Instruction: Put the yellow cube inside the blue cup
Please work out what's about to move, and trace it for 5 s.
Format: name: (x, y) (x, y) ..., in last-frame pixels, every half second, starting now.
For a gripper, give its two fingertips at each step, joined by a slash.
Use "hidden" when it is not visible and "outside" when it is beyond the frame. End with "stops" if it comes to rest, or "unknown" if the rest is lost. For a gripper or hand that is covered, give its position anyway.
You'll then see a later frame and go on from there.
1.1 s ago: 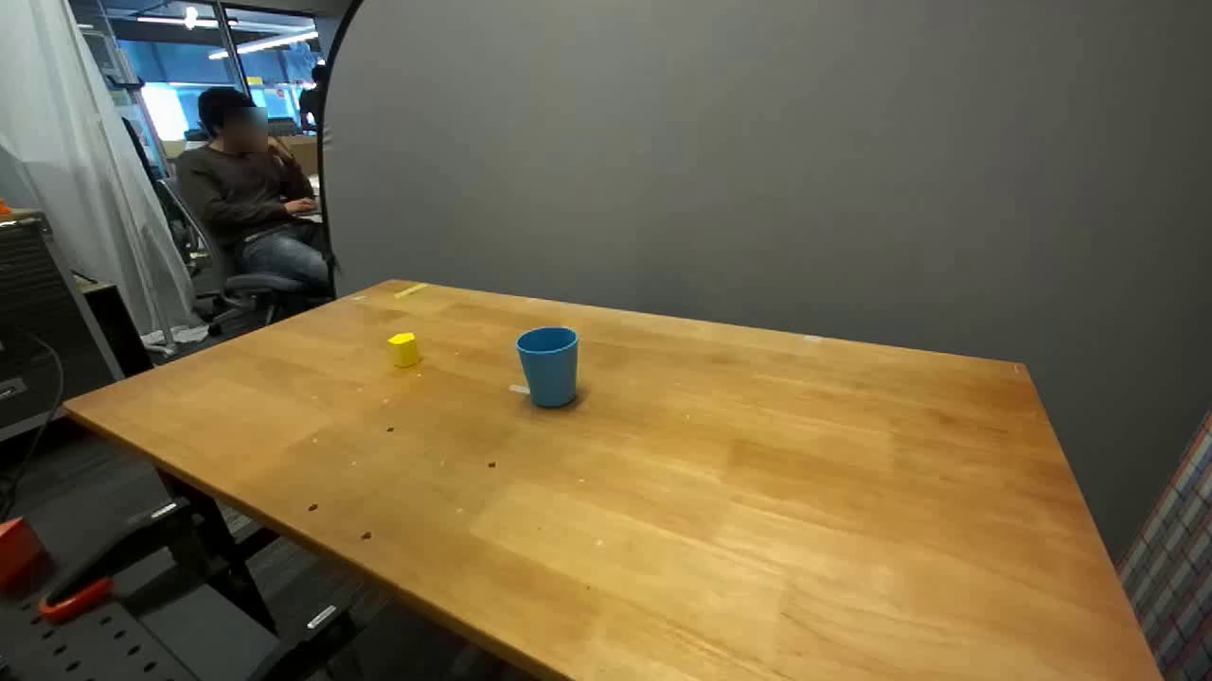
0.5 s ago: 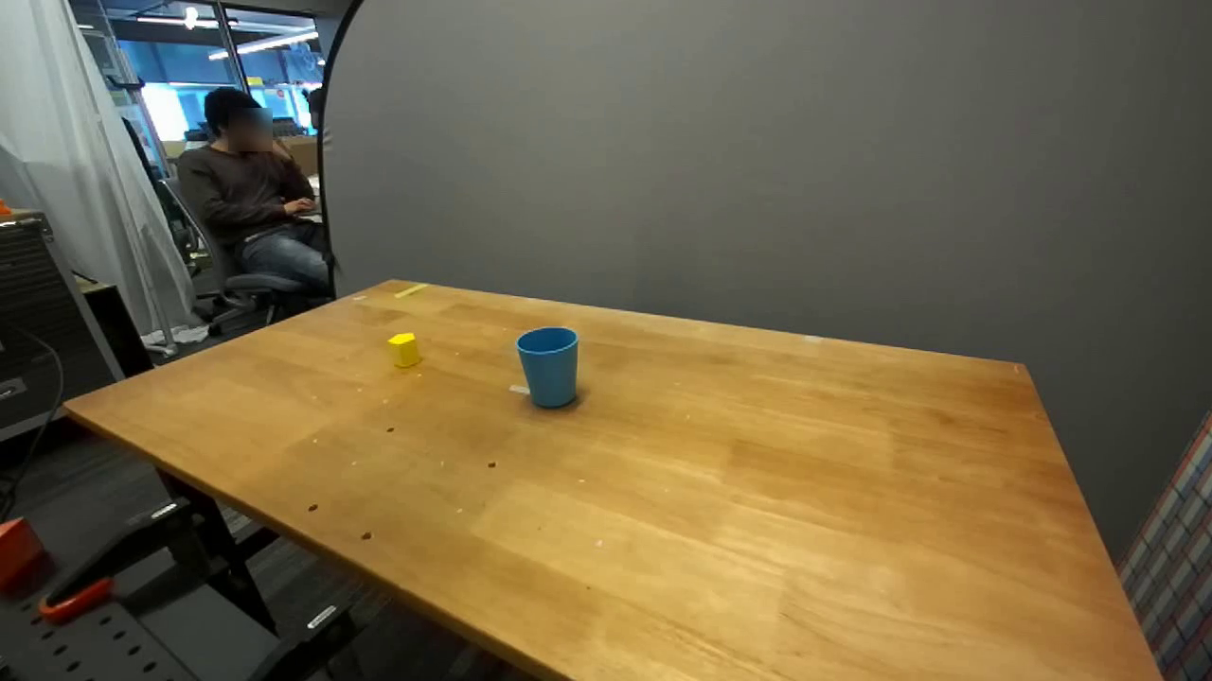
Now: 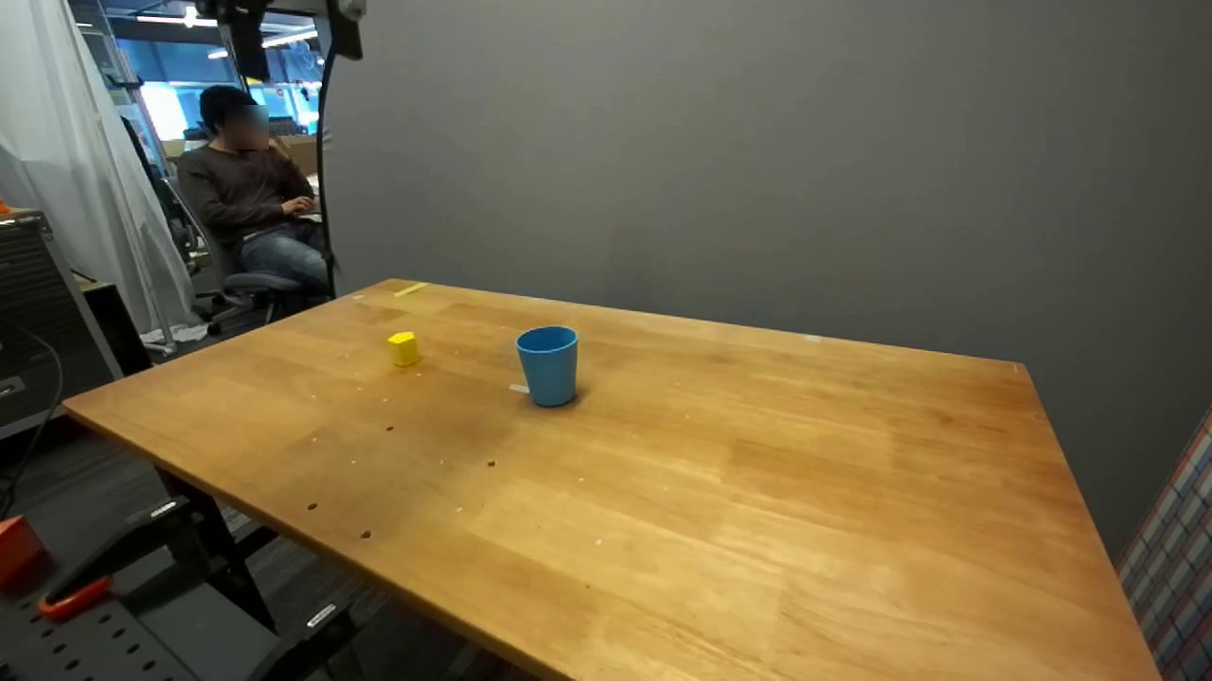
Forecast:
yellow block: (403, 350) (403, 350) (403, 350) (403, 350) (403, 350) (403, 350) (403, 350) (407, 350) (420, 344) (463, 308) (505, 297)
gripper: (349, 56)/(263, 79) (358, 185)/(288, 193) (382, 240)/(320, 243) (394, 272)/(335, 272) (392, 286)/(335, 285) (394, 322)/(346, 319) (413, 336)/(373, 335) (424, 349)/(396, 349) (429, 353)/(414, 353) (475, 309)/(464, 311) (511, 305)/(506, 308)

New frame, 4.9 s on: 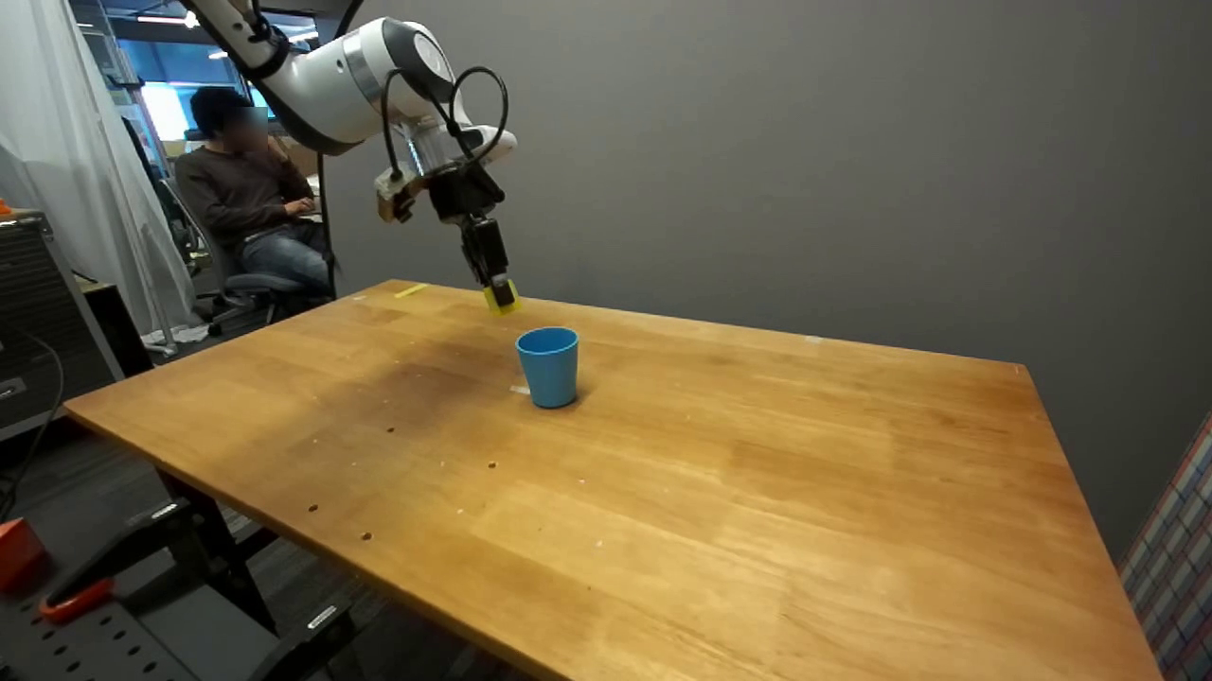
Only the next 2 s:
yellow block: (502, 297) (521, 297) (531, 304) hidden hidden
gripper: (507, 303)/(501, 306) (526, 304)/(524, 307) (533, 308)/(533, 309) (519, 292)/(517, 296) (454, 221)/(433, 231)

